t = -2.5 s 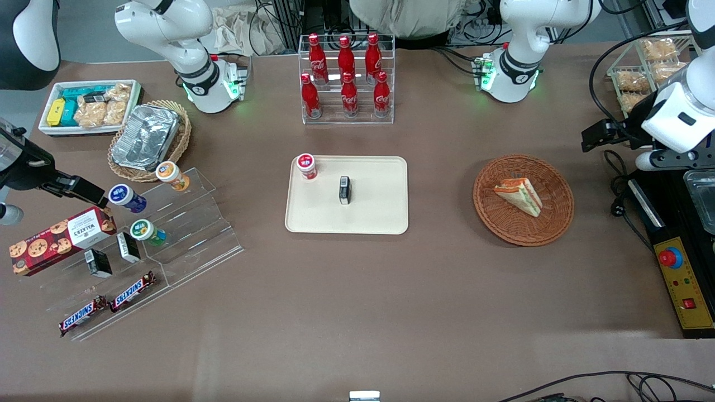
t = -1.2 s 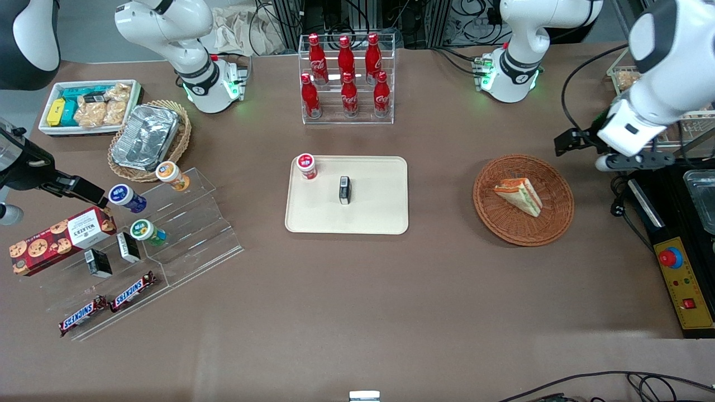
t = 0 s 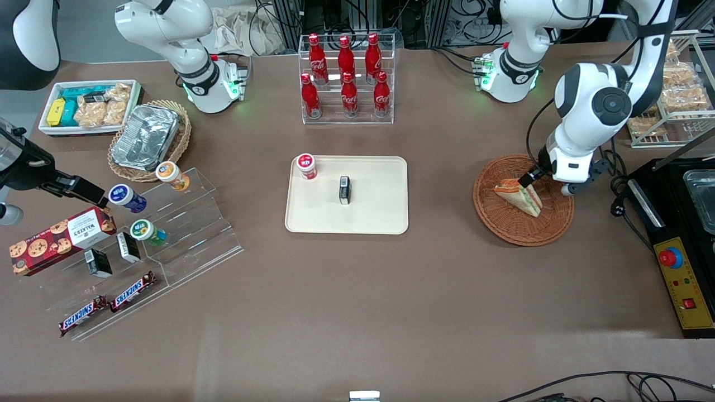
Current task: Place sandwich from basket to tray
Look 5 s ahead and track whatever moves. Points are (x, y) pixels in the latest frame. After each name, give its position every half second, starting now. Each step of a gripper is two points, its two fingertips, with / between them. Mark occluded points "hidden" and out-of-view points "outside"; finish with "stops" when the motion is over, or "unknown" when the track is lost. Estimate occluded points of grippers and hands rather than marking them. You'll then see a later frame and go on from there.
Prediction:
wrapped triangular sandwich: (520, 197) (520, 197) (520, 197) (520, 197) (520, 197) (520, 197) (525, 195) (539, 186) (518, 179) (497, 173) (473, 171)
gripper: (525, 184)/(547, 166) (521, 194)/(539, 174) (516, 195)/(534, 175) (511, 196)/(527, 178) (511, 196)/(527, 179) (512, 198)/(524, 184) (519, 192)/(523, 188) (542, 182)/(546, 178) (563, 159)/(569, 156) (519, 149)/(525, 148) (460, 161)/(466, 161)

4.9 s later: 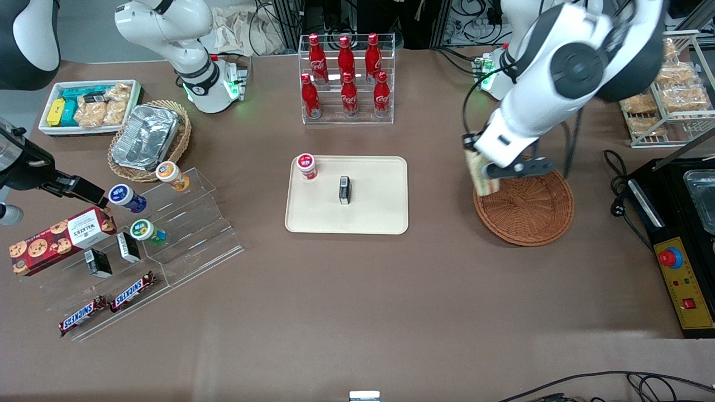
wrapped triangular sandwich: (481, 169) (451, 178) (421, 188) (391, 198) stops
gripper: (478, 153)/(484, 152) (423, 172)/(429, 172) (389, 178)/(394, 178) (387, 185)/(392, 185) (385, 184)/(391, 184) (384, 186)/(409, 183) (441, 183)/(474, 176) (510, 177)/(545, 174) (518, 178)/(551, 175) (524, 180)/(559, 174) (527, 180)/(562, 172)

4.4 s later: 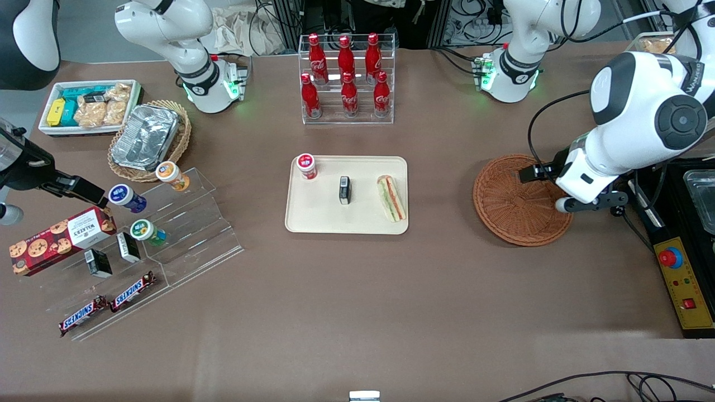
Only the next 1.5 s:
gripper: (524, 179)/(559, 175) (526, 180)/(562, 172) (545, 172)/(580, 164) (571, 158)/(613, 161)

